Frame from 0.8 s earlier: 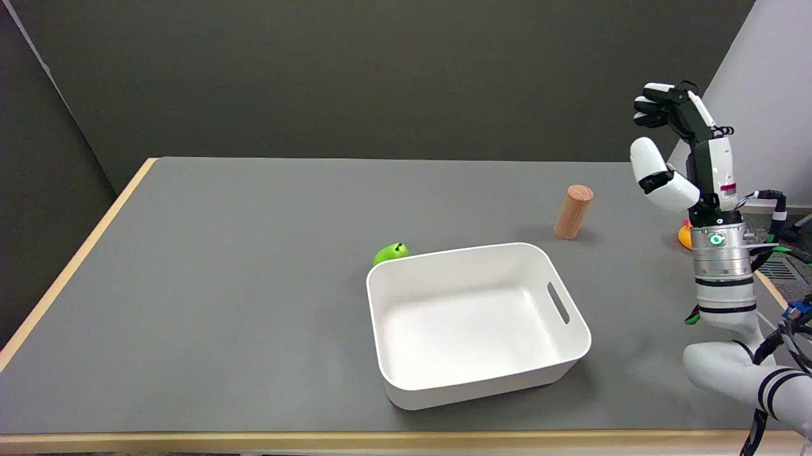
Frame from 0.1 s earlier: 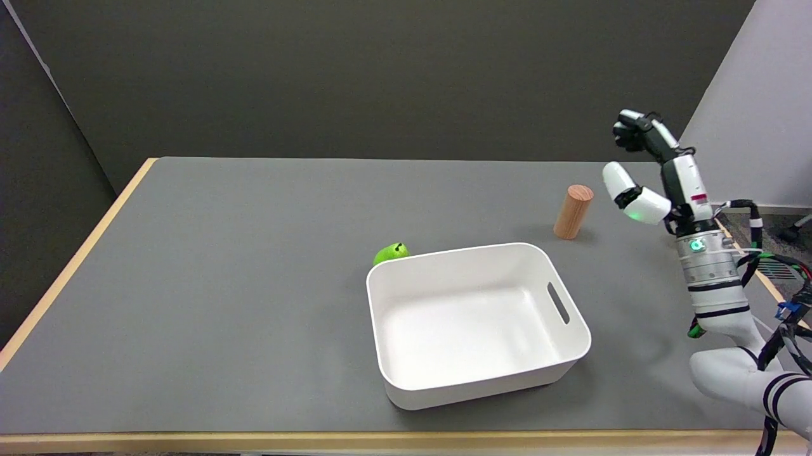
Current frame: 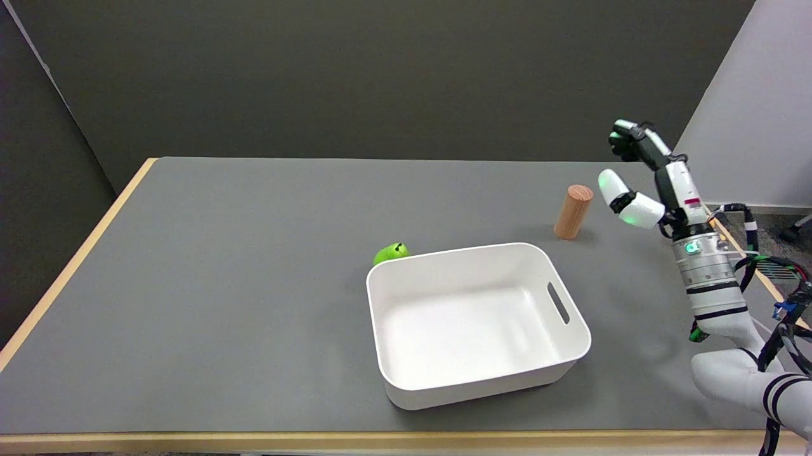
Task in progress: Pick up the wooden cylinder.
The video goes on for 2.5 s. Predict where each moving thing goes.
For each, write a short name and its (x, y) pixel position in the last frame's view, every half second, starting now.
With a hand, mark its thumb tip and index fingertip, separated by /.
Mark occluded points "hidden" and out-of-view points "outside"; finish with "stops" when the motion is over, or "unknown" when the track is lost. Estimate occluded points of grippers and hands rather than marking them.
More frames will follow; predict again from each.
white five-fingered robot hand: (605, 175)/(617, 124) (590, 199)/(604, 158) (582, 210)/(596, 175) (571, 216)/(584, 182) (564, 221)/(580, 192) (552, 226)/(576, 196)

